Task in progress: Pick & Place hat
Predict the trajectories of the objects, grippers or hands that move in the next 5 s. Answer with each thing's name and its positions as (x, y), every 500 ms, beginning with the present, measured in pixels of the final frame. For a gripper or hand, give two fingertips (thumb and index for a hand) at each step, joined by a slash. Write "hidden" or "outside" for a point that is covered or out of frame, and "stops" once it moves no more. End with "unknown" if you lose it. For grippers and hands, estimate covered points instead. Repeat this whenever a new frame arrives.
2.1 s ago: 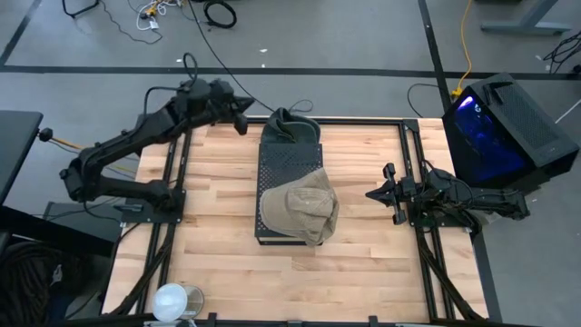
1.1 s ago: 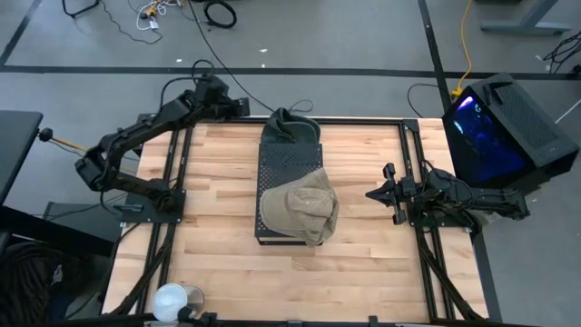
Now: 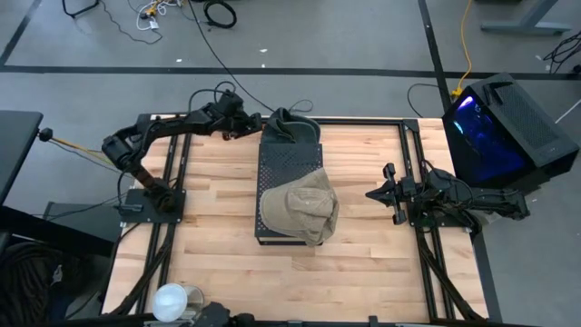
dark green cap: (290, 129) (290, 129) (290, 129) (290, 129) (290, 129) (290, 128) (290, 124) (289, 119) (283, 109) (295, 111) (298, 120)
robot's left gripper: (254, 132)/(263, 129) (256, 135)/(265, 132) (258, 137)/(266, 135) (261, 137)/(265, 137) (264, 138)/(264, 138) (267, 135)/(267, 135) (273, 119)/(273, 119) (282, 106)/(282, 106) (288, 90)/(288, 90) (296, 92)/(296, 92) (299, 105)/(299, 105)

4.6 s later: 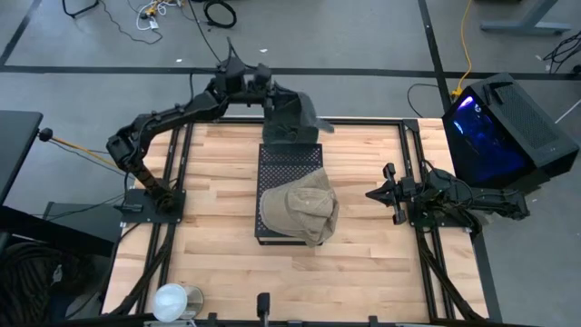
dark green cap: (297, 112) (299, 122) (301, 133) (302, 142) (299, 147) (298, 154) (298, 159) stops
robot's left gripper: (298, 95)/(298, 95) (299, 107)/(299, 107) (297, 119)/(297, 119) (293, 131)/(293, 131) (288, 141)/(288, 141) (287, 155)/(287, 155) (286, 162)/(286, 162) (280, 168)/(280, 168) (276, 171)/(276, 171) (277, 170)/(275, 172) (279, 167)/(274, 173)

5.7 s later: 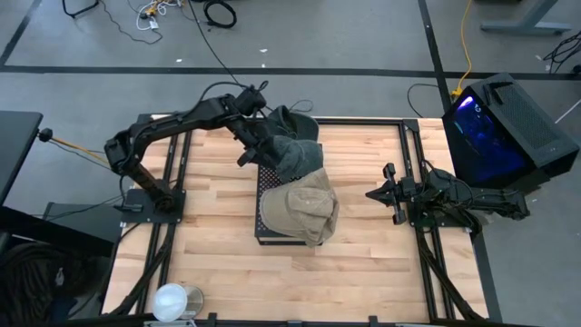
human hand: outside outside outside outside outside outside outside (232, 325)/(191, 315) (240, 325)/(197, 313) (245, 325)/(202, 312) (247, 325)/(202, 312)
robot's left gripper: (280, 160)/(275, 168) (275, 147)/(271, 157) (261, 113)/(264, 124) (253, 99)/(258, 108) (249, 104)/(257, 107) (247, 117)/(255, 120) (251, 121)/(259, 123) (256, 127)/(264, 128) (260, 124)/(268, 125) stops

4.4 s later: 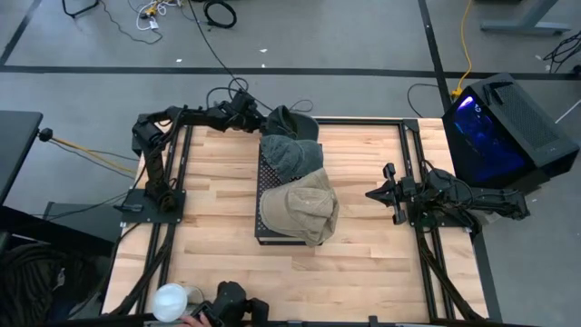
dark grey-green cap: (290, 128) (290, 128) (290, 128) (290, 128) (290, 128) (290, 128) (290, 128) (288, 123) (287, 115) (283, 101) (292, 111)
human hand: (245, 325)/(202, 312) (247, 325)/(202, 312) (247, 325)/(205, 308) (246, 324)/(209, 304) (248, 323)/(213, 303) (248, 322)/(215, 302) (244, 322)/(215, 304) (241, 322)/(200, 312) outside outside outside
robot's left gripper: (263, 126)/(271, 127) (262, 125)/(270, 126) (264, 127)/(271, 127) (260, 124)/(268, 126) (261, 131)/(269, 132) (265, 129)/(269, 129) (266, 130)/(266, 130) (267, 117)/(267, 117) (269, 109)/(269, 109) (278, 91)/(278, 92) (287, 83)/(287, 83)

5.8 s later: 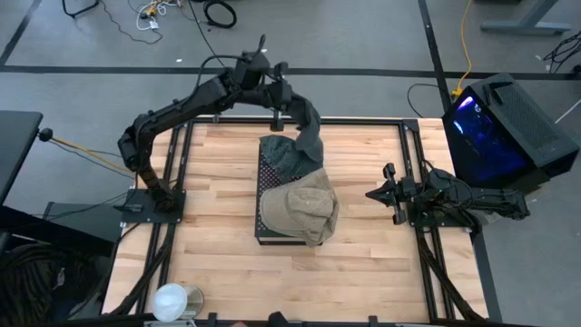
dark grey-green cap: (306, 127) (305, 132) (303, 140) (299, 146) (294, 152) (291, 154) stops
robot's left gripper: (306, 101)/(306, 101) (303, 104)/(303, 104) (295, 118)/(295, 118) (288, 125)/(288, 125) (278, 139)/(278, 139) (270, 144)/(269, 145) (270, 146)/(270, 147) (270, 143)/(269, 151) (271, 139)/(268, 153) (269, 132)/(268, 148) (259, 128)/(259, 148)

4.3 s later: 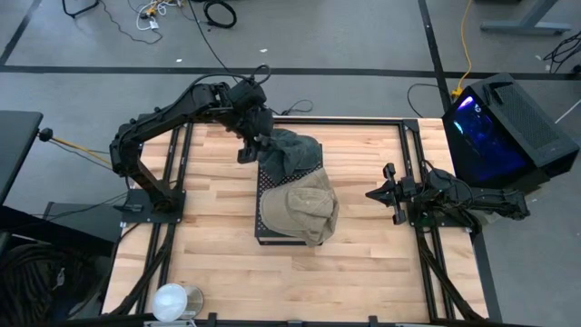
robot's left gripper: (270, 137)/(268, 151) (266, 128)/(266, 148) (245, 121)/(248, 140) (238, 101)/(243, 115) (254, 101)/(254, 101) (267, 106)/(268, 106) (277, 116)/(277, 116) (282, 124)/(282, 124) (284, 122)/(284, 122) (286, 134)/(286, 134) (290, 139)/(290, 139)

